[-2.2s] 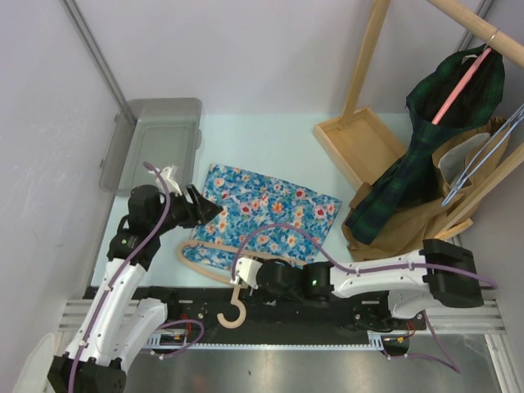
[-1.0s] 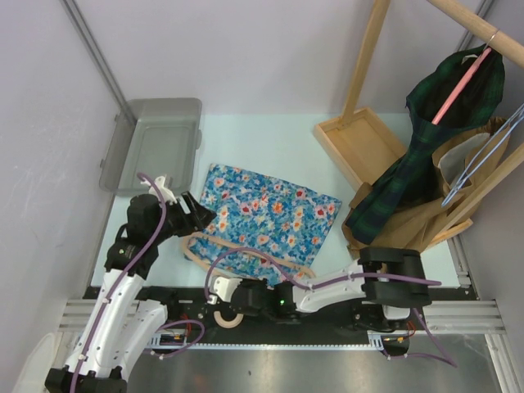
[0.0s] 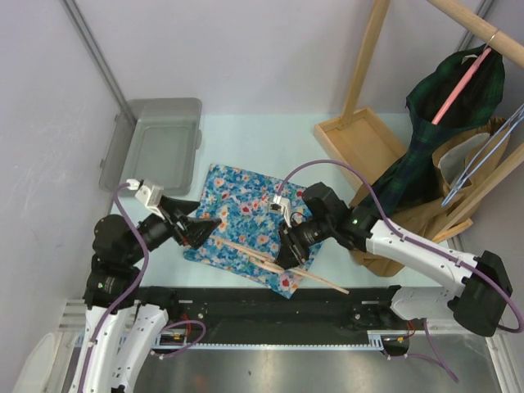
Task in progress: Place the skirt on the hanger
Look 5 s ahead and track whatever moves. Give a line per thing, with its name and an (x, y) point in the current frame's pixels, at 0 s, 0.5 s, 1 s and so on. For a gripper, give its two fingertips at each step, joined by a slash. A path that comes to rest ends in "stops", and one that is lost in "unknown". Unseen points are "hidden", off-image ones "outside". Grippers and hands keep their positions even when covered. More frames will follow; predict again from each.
beige plastic hanger: (274, 263) (268, 264) (270, 270) (272, 270) (267, 266) (261, 256) (262, 251) (264, 253) (264, 259) (261, 265) (256, 270)
robot's left gripper: (201, 203)/(221, 218) (227, 232)/(225, 263) (235, 242)/(232, 263) (241, 249)/(239, 268) (243, 258)/(243, 258) (242, 251)/(242, 251) (242, 248)/(242, 248) (242, 249)/(242, 249) (243, 253)/(243, 253) (236, 219)/(245, 237) (206, 218)/(217, 220)
robot's right gripper: (272, 271)/(273, 269) (267, 267)/(267, 267) (264, 274)/(264, 274) (266, 270)/(267, 270) (265, 266)/(266, 266) (259, 254)/(263, 250) (276, 224)/(282, 212) (271, 257)/(274, 234) (256, 252)/(259, 237) (252, 258)/(255, 246) (231, 265)/(235, 255)

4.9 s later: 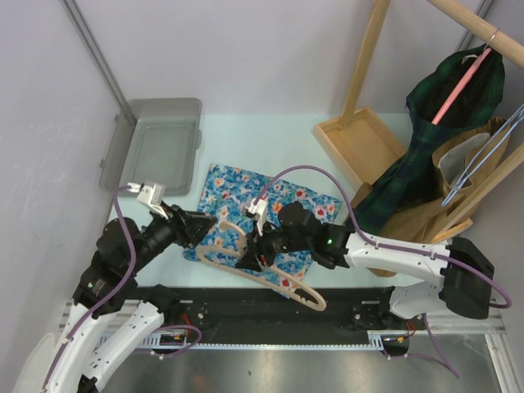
beige plastic hanger: (258, 270) (245, 269) (239, 272) (245, 264) (238, 265) (231, 267) (230, 264) (230, 261) (232, 258) (237, 254) (239, 255)
robot's left gripper: (206, 213)/(217, 216) (191, 228)/(205, 225) (188, 227)/(203, 223) (191, 225)/(207, 221) (199, 234)/(210, 230) (201, 247)/(205, 245) (191, 255)/(202, 247) (184, 253)/(190, 249) (184, 248)/(192, 241) (191, 237)/(191, 237) (184, 223)/(184, 223)
robot's right gripper: (236, 265)/(240, 256) (227, 262)/(231, 254) (237, 258)/(238, 258) (240, 251)/(240, 250) (233, 250)/(233, 249) (226, 251)/(227, 251) (225, 247)/(225, 247) (227, 246)/(227, 246) (231, 242)/(231, 242) (234, 239)/(234, 239) (239, 241)/(239, 241)

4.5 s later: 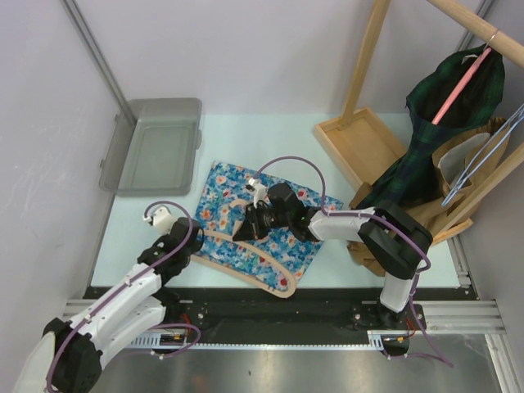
blue floral skirt: (261, 226) (254, 226) (247, 225) (240, 217) (238, 210) (239, 211) (239, 211) (239, 211) (241, 210) (238, 213) (232, 224)
beige plastic hanger: (237, 254) (239, 255) (242, 254) (244, 249) (248, 240) (245, 238) (244, 237) (242, 237) (242, 238) (242, 238) (246, 233)
robot's left gripper: (191, 237)/(191, 237) (184, 223)/(184, 223) (171, 213)/(171, 213) (159, 202)/(159, 202) (152, 206)/(157, 201) (160, 226)/(177, 210) (203, 249)/(219, 236) (206, 247)/(219, 235) (211, 231)/(211, 231) (204, 232)/(204, 232) (196, 239)/(196, 239)
robot's right gripper: (234, 239)/(234, 238) (238, 240)/(238, 240) (248, 238)/(248, 238) (252, 232)/(252, 232) (257, 223)/(257, 222) (256, 221)/(256, 221) (253, 222)/(253, 221) (252, 222)/(252, 221) (251, 222)/(252, 222) (252, 221)/(252, 221) (255, 216)/(256, 216)

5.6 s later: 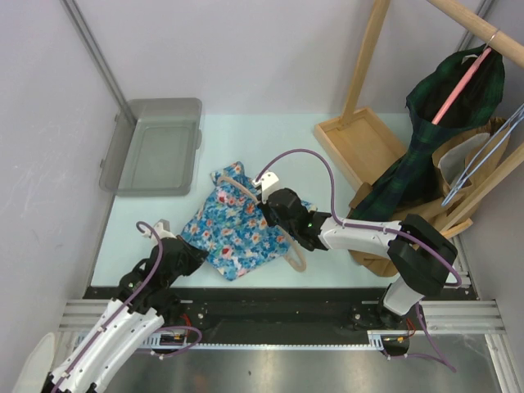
blue floral skirt: (241, 225) (244, 222) (243, 219) (242, 216) (242, 218) (242, 221) (242, 223) (242, 224) (242, 225) (256, 237) (268, 247)
beige plastic hanger: (259, 221) (261, 216) (259, 212) (258, 210) (257, 211) (255, 214) (254, 215) (254, 213) (254, 212) (265, 219) (278, 221)
robot's left gripper: (206, 253)/(206, 253) (204, 260)/(220, 249) (223, 267)/(239, 260) (235, 265)/(248, 264) (241, 267)/(241, 267) (235, 268)/(235, 268) (227, 268)/(227, 268) (224, 269)/(225, 268) (208, 259)/(231, 251) (206, 215)/(230, 210) (225, 188)/(252, 196)
robot's right gripper: (263, 206)/(264, 205) (263, 202)/(264, 201) (261, 195)/(262, 194) (259, 194)/(260, 193) (262, 192)/(262, 192) (257, 194)/(258, 193) (246, 204)/(246, 203) (240, 212)/(241, 211) (249, 199)/(250, 198) (261, 197)/(261, 197) (268, 207)/(268, 206)

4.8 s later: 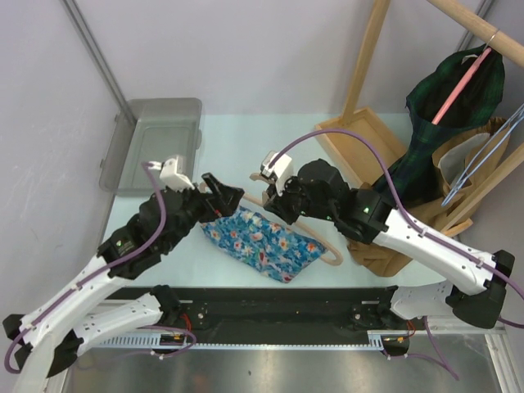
blue floral skirt: (264, 243) (272, 258) (270, 274) (266, 286) (259, 287) (251, 285) (250, 275) (280, 195) (343, 130) (401, 91) (422, 85)
beige plastic hanger: (271, 223) (282, 232) (281, 243) (278, 247) (271, 248) (263, 249) (260, 235) (296, 175) (349, 109) (402, 62) (434, 50)
robot's left gripper: (216, 194)/(242, 190) (223, 186)/(246, 209) (250, 215)/(254, 248) (256, 240)/(256, 243) (255, 248)/(255, 249) (241, 246)/(241, 247) (230, 219)/(235, 252) (170, 170)/(199, 190) (181, 171)/(210, 188) (185, 170)/(214, 186) (189, 173)/(217, 188)
robot's right gripper: (266, 205)/(266, 205) (274, 218)/(275, 218) (279, 234)/(279, 234) (276, 239)/(276, 238) (275, 244)/(275, 243) (281, 262)/(277, 235) (279, 240)/(279, 239) (299, 173)/(300, 173) (353, 114)/(353, 114) (394, 79)/(395, 79) (433, 64)/(433, 65)

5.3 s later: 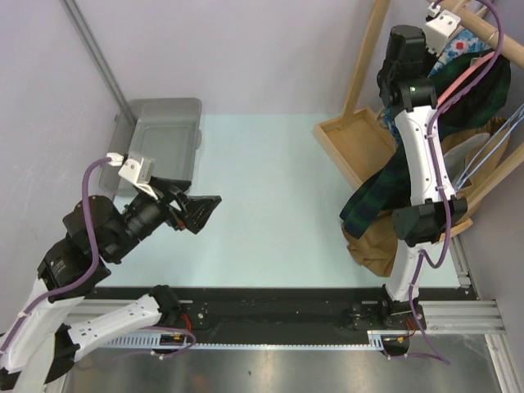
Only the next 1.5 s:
blue floral skirt: (427, 88) (427, 93) (391, 128) (401, 132)
beige plastic hanger: (443, 49) (448, 51) (435, 64) (435, 71)
robot's left gripper: (193, 182)/(221, 195) (188, 190)/(214, 199) (190, 199)/(219, 203) (195, 203)/(225, 207)
robot's right gripper: (429, 65)/(429, 65) (411, 58)/(437, 76) (377, 63)/(416, 77) (285, 187)/(319, 173)

